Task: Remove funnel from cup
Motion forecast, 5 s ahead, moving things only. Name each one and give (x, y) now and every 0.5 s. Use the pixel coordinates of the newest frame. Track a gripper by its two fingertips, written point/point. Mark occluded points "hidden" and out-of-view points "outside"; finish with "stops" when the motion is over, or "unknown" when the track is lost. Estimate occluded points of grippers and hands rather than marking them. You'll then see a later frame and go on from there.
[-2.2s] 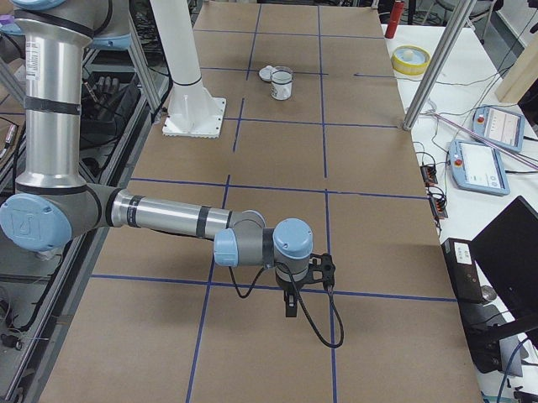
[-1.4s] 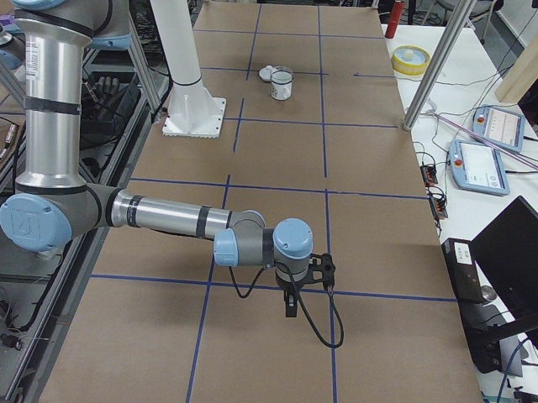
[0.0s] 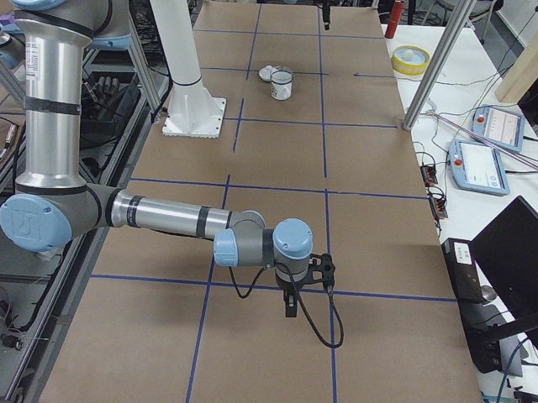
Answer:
clear glass funnel: (282, 76) (282, 76) (282, 76) (282, 76) (282, 76) (284, 73) (293, 63) (303, 57) (321, 67) (339, 77) (346, 81)
robot's left gripper: (324, 35)/(323, 40) (299, 60)/(301, 67) (285, 74)/(287, 83) (283, 80)/(284, 88) (283, 85)/(283, 86) (282, 80)/(282, 81) (291, 60)/(291, 60) (323, 57)/(324, 57) (349, 65)/(349, 64) (351, 74)/(351, 74) (350, 75)/(353, 74)

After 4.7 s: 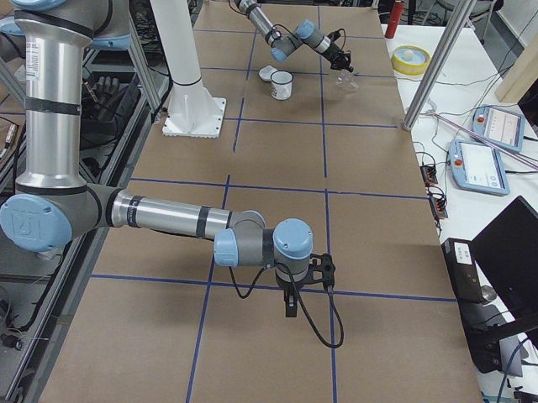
robot's left gripper: (351, 75)/(351, 74) (348, 76)/(355, 72) (337, 68)/(348, 63) (314, 44)/(320, 46) (288, 35)/(291, 41) (273, 54)/(274, 62) (274, 65)/(275, 74) (272, 69)/(272, 77) stops

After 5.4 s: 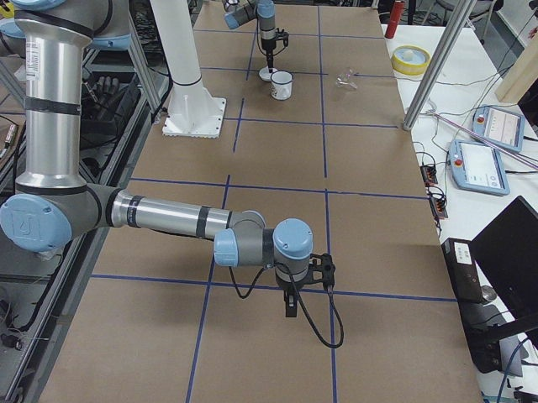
white lid with knob: (268, 73) (268, 72) (268, 71) (268, 66) (272, 48) (280, 53) (284, 65) (286, 73) (283, 74) stops
robot's left gripper: (270, 70)/(270, 77) (270, 71)/(270, 76) (269, 72)/(269, 75) (268, 60)/(268, 64) (273, 46)/(274, 48) (283, 55)/(284, 58) (288, 67)/(289, 71) (286, 71)/(288, 74) (284, 72)/(285, 76) stops

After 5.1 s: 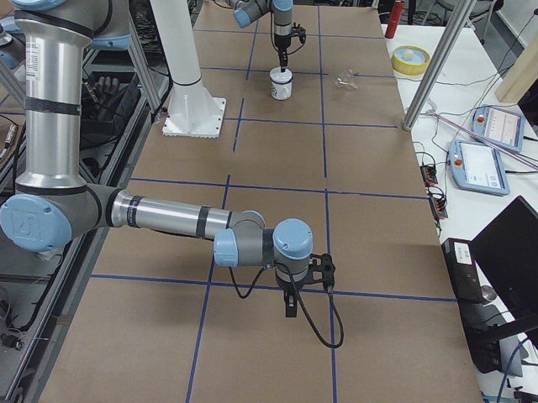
robot's left gripper: (281, 72)/(282, 76) (281, 72)/(282, 76) (281, 73)/(282, 77) (281, 72)/(282, 77) (282, 65)/(283, 74) (300, 33)/(298, 42) (311, 0)/(308, 8) outside/(296, 3) stops

